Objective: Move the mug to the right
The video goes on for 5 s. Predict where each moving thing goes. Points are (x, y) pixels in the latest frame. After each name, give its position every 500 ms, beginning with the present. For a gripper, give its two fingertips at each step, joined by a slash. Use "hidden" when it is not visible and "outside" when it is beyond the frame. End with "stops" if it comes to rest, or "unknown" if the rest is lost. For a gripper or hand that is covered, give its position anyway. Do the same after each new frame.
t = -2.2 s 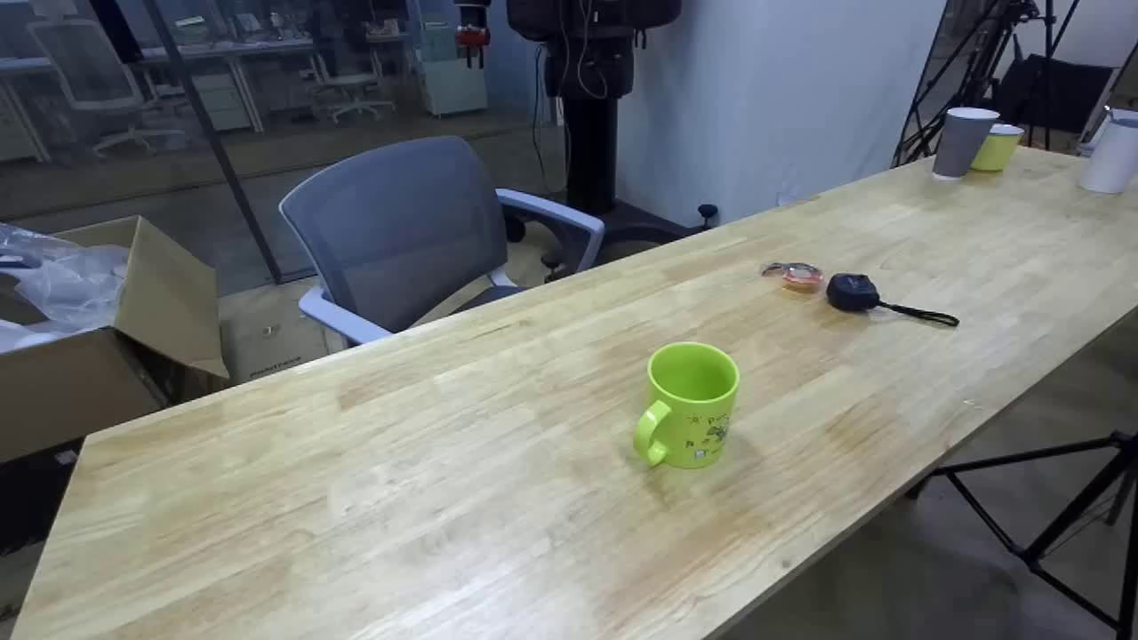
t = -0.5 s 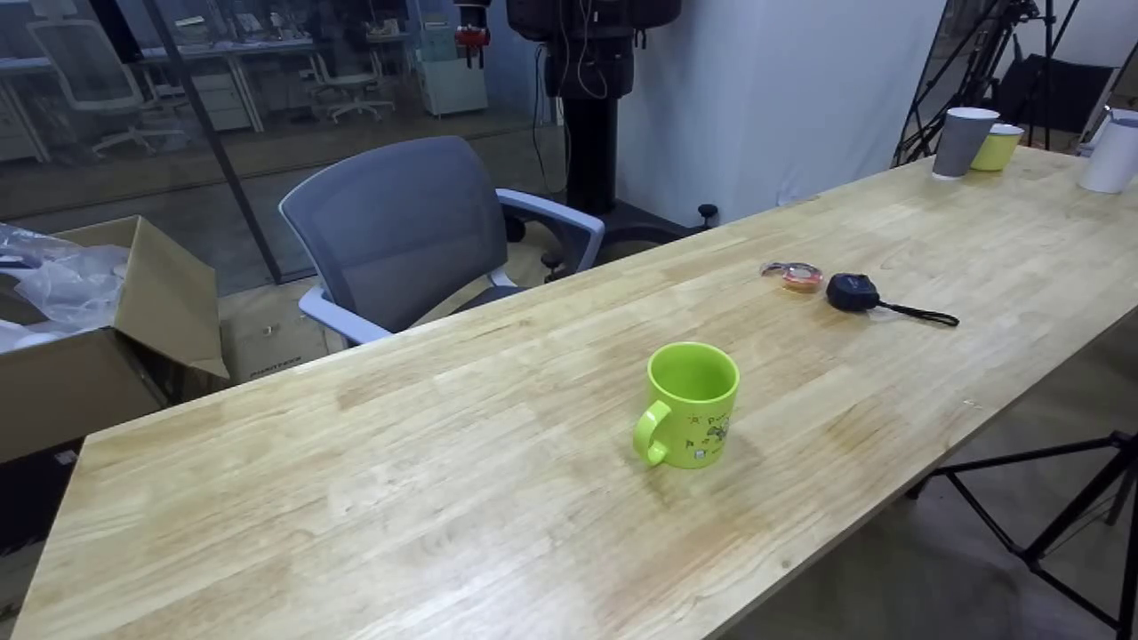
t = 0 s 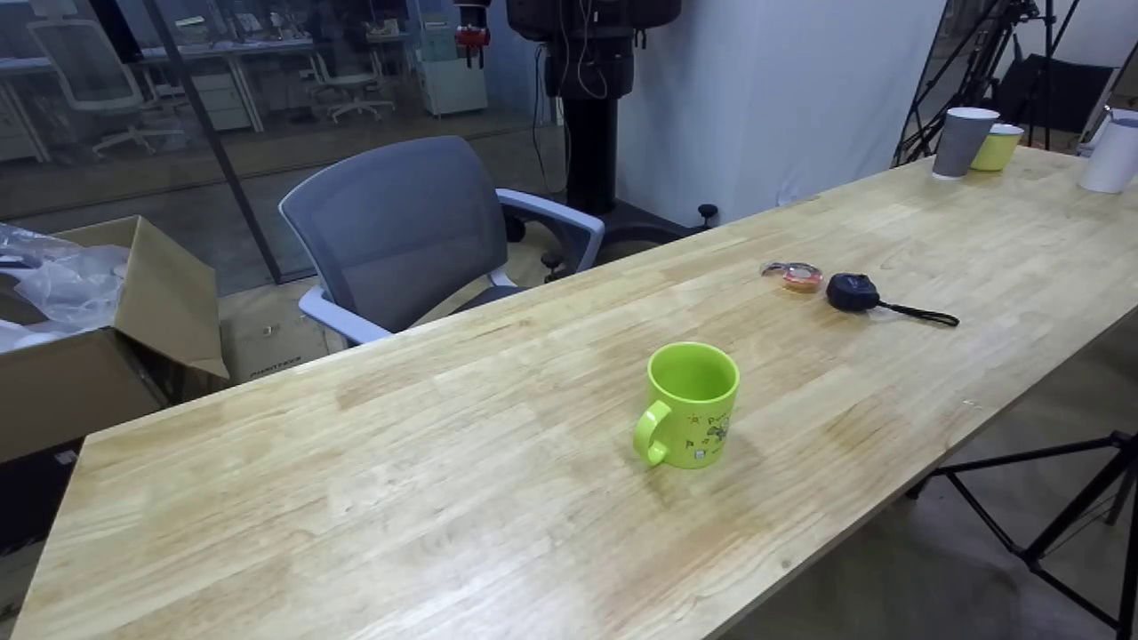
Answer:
gripper: outside (1112, 10)/(1098, 34) (988, 58)/(971, 81) (915, 92)/(904, 121) (864, 111)/(857, 145) (810, 119)/(796, 154) (801, 140)/(786, 178) (785, 145)/(766, 185) (793, 172)/(779, 214) (793, 172)/(779, 213) (793, 196)/(779, 238)

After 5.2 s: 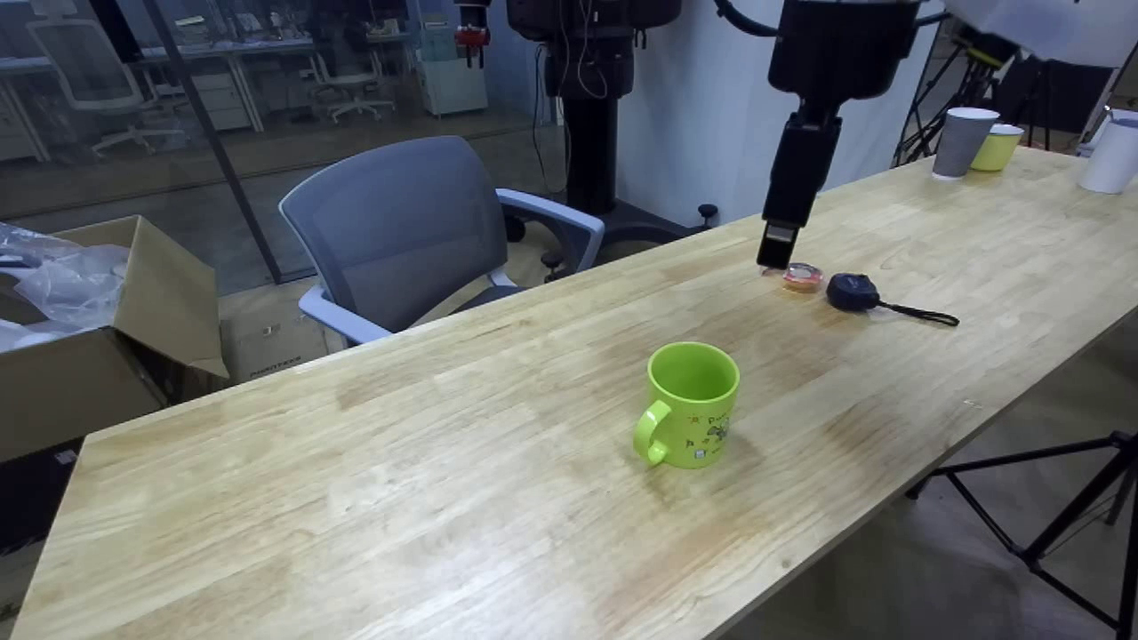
lime green mug: (688, 405) (688, 405) (688, 405) (688, 405) (688, 405) (688, 405) (700, 406) (717, 402) (714, 385) (691, 353) (728, 330)
gripper: (787, 216)/(773, 261) (756, 254)/(739, 303) (736, 286)/(718, 334) (723, 308)/(706, 354) (715, 315)/(701, 362) (718, 324)/(704, 372) (719, 345)/(712, 375) (721, 362)/(720, 368) (721, 349)/(720, 354) (697, 316)/(695, 321) (707, 305)/(706, 309)

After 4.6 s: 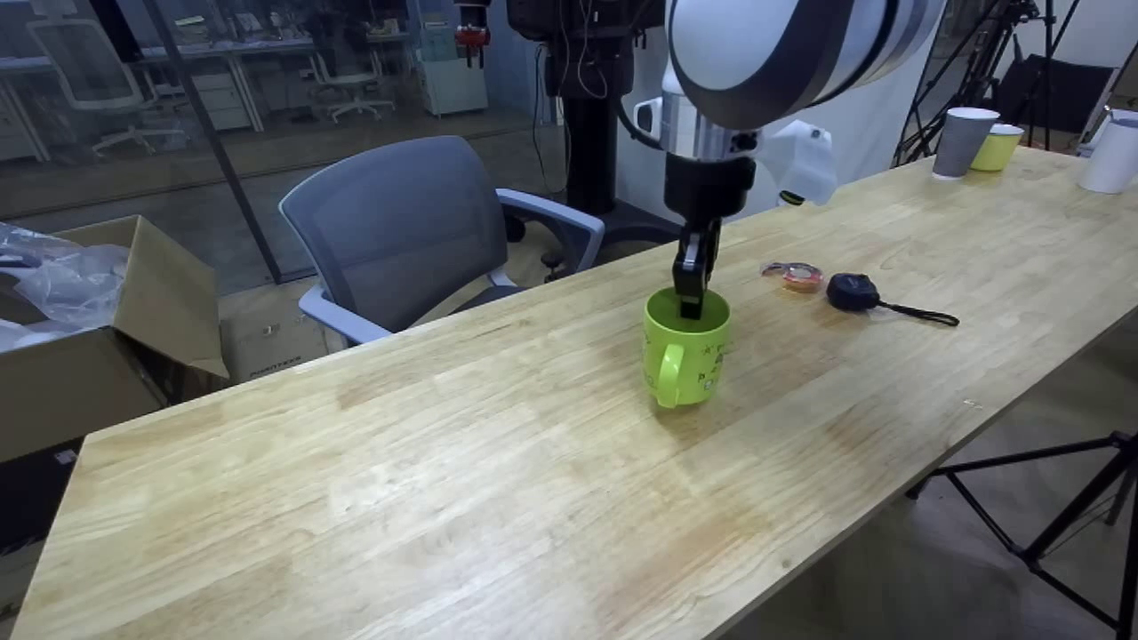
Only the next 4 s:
lime green mug: (686, 347) (738, 326) (790, 305) (841, 293) (862, 302) (864, 313) (866, 320) stops
gripper: (693, 312)/(692, 316) (717, 301)/(716, 305) (786, 276)/(784, 280) (857, 263)/(855, 267) (878, 274)/(876, 278) (880, 288)/(878, 291) (885, 290)/(879, 298) (895, 272)/(875, 297) (882, 200)/(856, 230)

